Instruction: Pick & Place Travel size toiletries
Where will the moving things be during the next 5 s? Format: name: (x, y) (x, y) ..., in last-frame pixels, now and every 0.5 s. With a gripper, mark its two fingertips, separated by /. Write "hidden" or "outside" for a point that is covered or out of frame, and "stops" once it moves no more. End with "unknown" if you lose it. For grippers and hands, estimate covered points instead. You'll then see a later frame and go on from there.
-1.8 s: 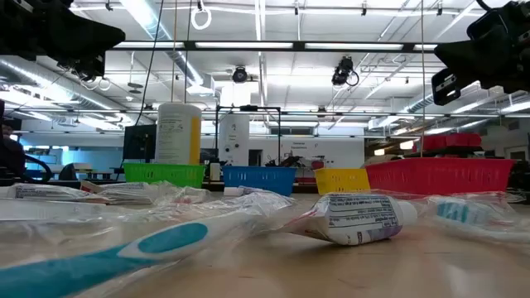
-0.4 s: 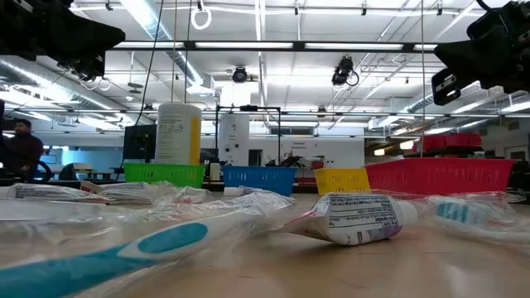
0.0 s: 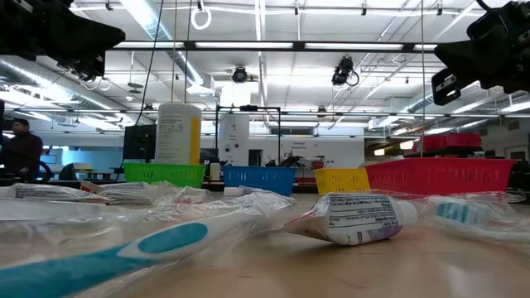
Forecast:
robot's left gripper: (124, 38)/(122, 35) (124, 38)/(122, 35) (124, 38)/(122, 35) (124, 38)/(122, 35) (124, 38)/(122, 35) (124, 38)/(122, 35) (124, 29)/(122, 26) (135, 49)/(135, 47) (150, 52)/(149, 48) (168, 57)/(168, 49) (141, 123)/(139, 118)
robot's right gripper: (436, 53)/(435, 54) (436, 53)/(435, 53) (436, 53)/(435, 53) (436, 53)/(435, 54) (436, 53)/(435, 54) (436, 53)/(435, 54) (434, 36)/(433, 37) (411, 40)/(411, 41) (393, 49)/(392, 51) (346, 44)/(345, 48) (320, 88)/(321, 90)

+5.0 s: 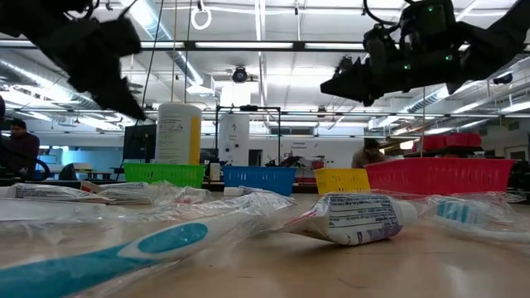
white toothpaste tube: (132, 191) (129, 191) (126, 191) (128, 192) (129, 192) (129, 192) (132, 192) (136, 191) (145, 182) (156, 170) (167, 158)
robot's left gripper: (141, 123)/(139, 118) (92, 172)/(87, 168) (86, 194)/(71, 199) (95, 192)/(83, 196) (92, 193)/(87, 194) (116, 168)/(101, 172) (134, 197)/(116, 206) (125, 203)/(117, 207) (145, 176)/(143, 179) (168, 147)/(170, 150) (160, 166)/(161, 169)

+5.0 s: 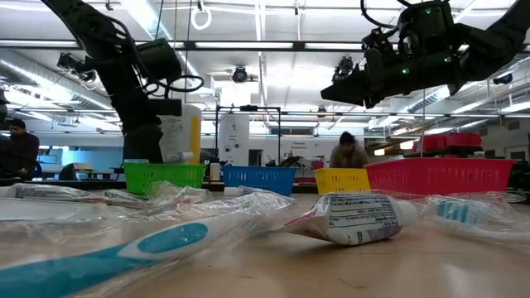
dark disposable razor: hidden hidden hidden hidden hidden hidden hidden (4, 183) (99, 136) (231, 92) (238, 125)
robot's left gripper: (160, 166)/(161, 169) (153, 176)/(154, 181) (164, 145)/(167, 146) (101, 141)/(100, 137) outside outside outside outside (119, 140)/(119, 138) (233, 102)/(233, 101) (255, 143)/(256, 144)
robot's right gripper: (321, 94)/(322, 95) (321, 95)/(322, 97) (321, 97)/(322, 101) (323, 104)/(324, 108) stops

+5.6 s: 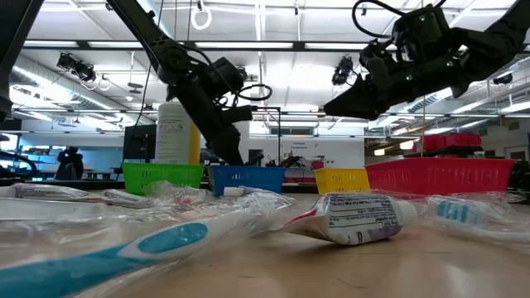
wrapped green toothbrush: (422, 201) (422, 201) (422, 201) (422, 201) (422, 201) (424, 201) (417, 198) (378, 163) (336, 115) (336, 124) (349, 157)
red plastic basket: (439, 180) (439, 180) (439, 180) (439, 180) (439, 180) (441, 180) (444, 180) (436, 176) (424, 175) (422, 182) (423, 182)
robot's left gripper: (242, 172)/(243, 172) (240, 172)/(242, 174) (240, 139)/(241, 140) (218, 121)/(217, 118) (211, 111)/(211, 107) stops
robot's right gripper: (324, 109)/(326, 113) (326, 112)/(327, 117) (327, 114)/(328, 119) (328, 100)/(326, 107) (320, 121)/(321, 131) (357, 196)/(360, 198) (357, 200)/(359, 201) (319, 143)/(319, 144) (309, 81)/(309, 81) (320, 102)/(320, 102) (334, 145)/(334, 145)

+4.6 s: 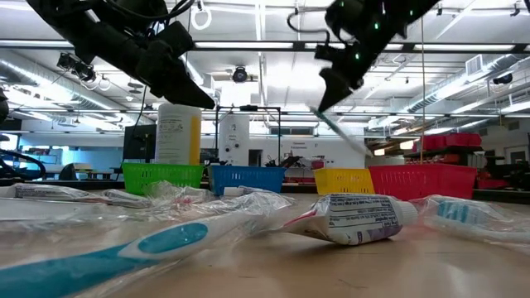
wrapped green toothbrush: (339, 131) (351, 164) (338, 172) stops
yellow plastic basket: (353, 182) (363, 182) stops
robot's right gripper: (321, 111)/(321, 111) (337, 150)/(337, 150) (338, 153)/(339, 151) (315, 135)/(317, 135) (306, 113)/(305, 118) (333, 104)/(328, 117) (364, 168)/(360, 178) (368, 184)/(365, 189) (383, 215)/(380, 216) (383, 222)/(381, 221) (369, 146)/(369, 147)

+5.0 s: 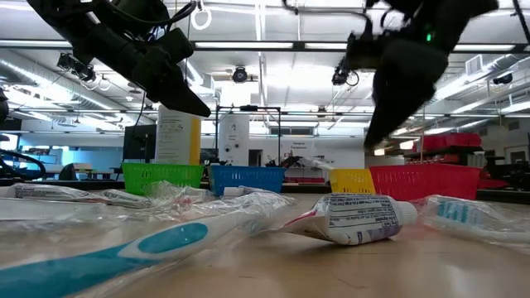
white toothpaste tube: (51, 194) (51, 194) (51, 194) (51, 194) (51, 194) (51, 194) (51, 194) (51, 194) (51, 194) (68, 183) (121, 146)
robot's left gripper: (209, 115)/(208, 113) (208, 116)/(207, 113) (209, 116)/(207, 113) (209, 116)/(207, 113) (209, 115)/(208, 112) (199, 123)/(198, 118) (142, 120)/(138, 110) (97, 143)/(84, 129) (45, 204)/(14, 206) (48, 202)/(35, 204) (119, 141)/(117, 144)
robot's right gripper: (369, 146)/(369, 147) (442, 153)/(444, 151) (444, 173)/(446, 170) (425, 163)/(431, 160) (336, 122)/(343, 126) (319, 121)/(325, 126) (313, 116)/(317, 123) (308, 102)/(312, 108) stops

